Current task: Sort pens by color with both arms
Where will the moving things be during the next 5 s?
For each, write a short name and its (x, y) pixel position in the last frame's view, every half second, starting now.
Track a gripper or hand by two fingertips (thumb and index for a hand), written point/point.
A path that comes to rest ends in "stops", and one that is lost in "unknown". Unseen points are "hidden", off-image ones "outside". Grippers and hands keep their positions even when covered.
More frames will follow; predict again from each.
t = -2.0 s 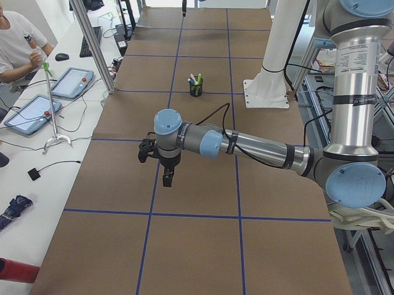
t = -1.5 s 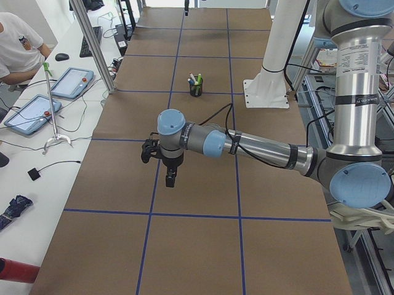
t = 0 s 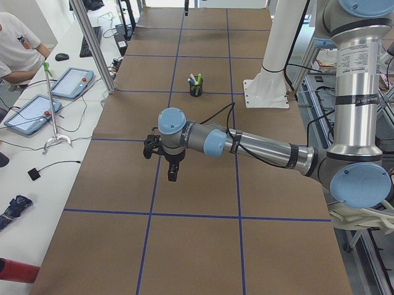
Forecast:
blue pen: (194, 86) (194, 86) (194, 86) (194, 86) (194, 86) (194, 86) (194, 86) (194, 86) (194, 86) (192, 80) (191, 75)
human hand: outside outside (54, 280)/(75, 257) (56, 283)/(76, 263) (58, 289)/(78, 274) (60, 294)/(79, 284) (60, 294)/(79, 284) (60, 294)/(79, 282) stops
robot's right gripper: (187, 16)/(187, 12) (187, 19)/(187, 15) (188, 30)/(188, 26) (188, 48)/(190, 43) (188, 67)/(190, 59) (184, 83)/(187, 74) (189, 85)/(191, 76) (190, 84)/(191, 77) (190, 83)/(190, 77) (190, 83)/(190, 78) (189, 80)/(189, 78)

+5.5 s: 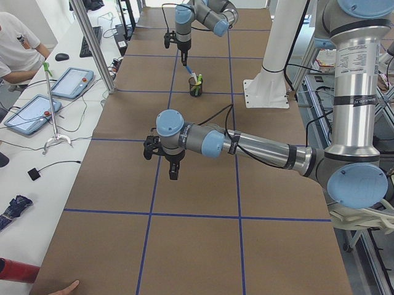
blue pen: (189, 70) (174, 63) (159, 56) (150, 57) (147, 65) (150, 67) (154, 71) (159, 74) stops
robot's left gripper: (175, 176)/(178, 157) (174, 175)/(177, 155) (169, 170)/(173, 151) (166, 167)/(170, 148) (165, 166)/(169, 147) (164, 165)/(167, 146) (163, 164)/(167, 145) (162, 153)/(163, 135) (167, 121)/(165, 106) (184, 90)/(178, 77) (184, 74)/(178, 64)
robot's right gripper: (185, 66)/(185, 64) (173, 50)/(174, 48) (159, 43)/(160, 41) (152, 53)/(152, 51) (153, 60)/(153, 59) (155, 62)/(156, 61) (159, 65)/(160, 64) (161, 66)/(162, 60) (167, 60)/(167, 54) (165, 48)/(166, 44) (168, 34)/(169, 31)

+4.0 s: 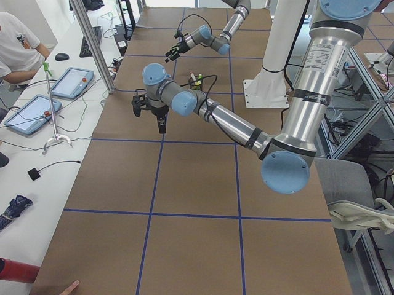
robot's left gripper: (166, 124)/(164, 109) (183, 91)/(177, 79) (185, 75)/(178, 65) (185, 70)/(179, 64) (192, 73)/(188, 69) (194, 75)/(191, 72) (195, 76)/(191, 74) (193, 77)/(192, 75) (194, 77)/(193, 77) (193, 75)/(193, 74) (193, 75)/(191, 72)
robot's right gripper: (166, 60)/(167, 55) (166, 50)/(166, 46) (168, 35)/(168, 32) (176, 28)/(176, 25) stops

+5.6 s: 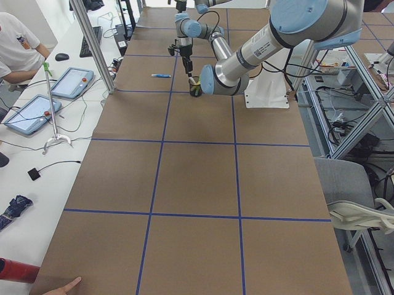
white marker with red cap: (195, 84) (195, 84) (195, 82) (194, 79) (191, 68) (173, 70) (154, 74) (144, 77) (145, 80) (150, 83) (155, 86)
human hand: (60, 294)/(81, 278) (60, 294)/(81, 278) (60, 294)/(81, 278) (60, 294)/(81, 278) (60, 294)/(81, 278) (59, 294)/(79, 279) (58, 294)/(77, 280) (57, 294)/(76, 280) (56, 293)/(76, 278) (51, 289)/(71, 271) (46, 284)/(66, 264)
robot's left gripper: (190, 78)/(188, 75) (191, 80)/(189, 77) (191, 80)/(190, 79) (189, 75)/(189, 74) (183, 59)/(182, 57) (165, 60)/(165, 58) (146, 66)/(146, 63) (146, 73)/(146, 71) (148, 76)/(148, 74) (153, 77)/(152, 72) (157, 72)/(157, 62)

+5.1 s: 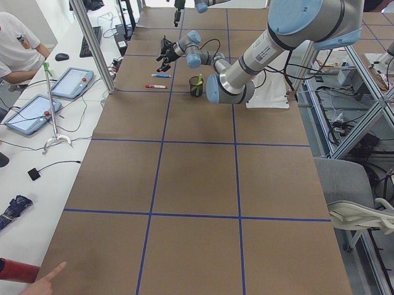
human hand: (45, 283)/(65, 263) (28, 261)/(42, 239) (20, 250)/(30, 227) (28, 260)/(41, 237) (35, 269)/(52, 248) (44, 271)/(63, 251) (54, 269)/(75, 248) (59, 275)/(80, 260) (62, 285)/(82, 277) (65, 294)/(85, 293) (65, 294)/(85, 294)
robot's left gripper: (157, 71)/(157, 61) (152, 75)/(153, 66) (150, 96)/(153, 86) (150, 119)/(155, 106) stops
robot's right gripper: (176, 27)/(175, 24) (172, 33)/(172, 31) (176, 48)/(177, 47) (189, 64)/(189, 62) (197, 71)/(197, 69) (201, 76)/(200, 74) (202, 77)/(202, 76) (200, 77)/(200, 77) stops

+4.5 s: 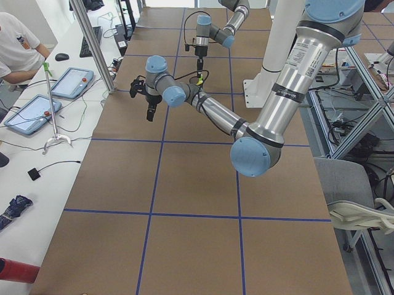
green highlighter: (198, 83) (198, 83) (198, 83) (198, 83) (198, 83) (198, 83) (198, 83) (198, 80) (199, 75) (193, 70) (183, 64)
robot's right gripper: (199, 78)/(199, 77) (199, 78)/(199, 77) (199, 77)/(199, 77) (199, 77)/(198, 76) (198, 76)/(198, 75) (199, 77)/(199, 75) (200, 78)/(199, 76) (200, 77)/(200, 77) (200, 72)/(199, 72) (196, 61)/(196, 60) (188, 53)/(188, 52)

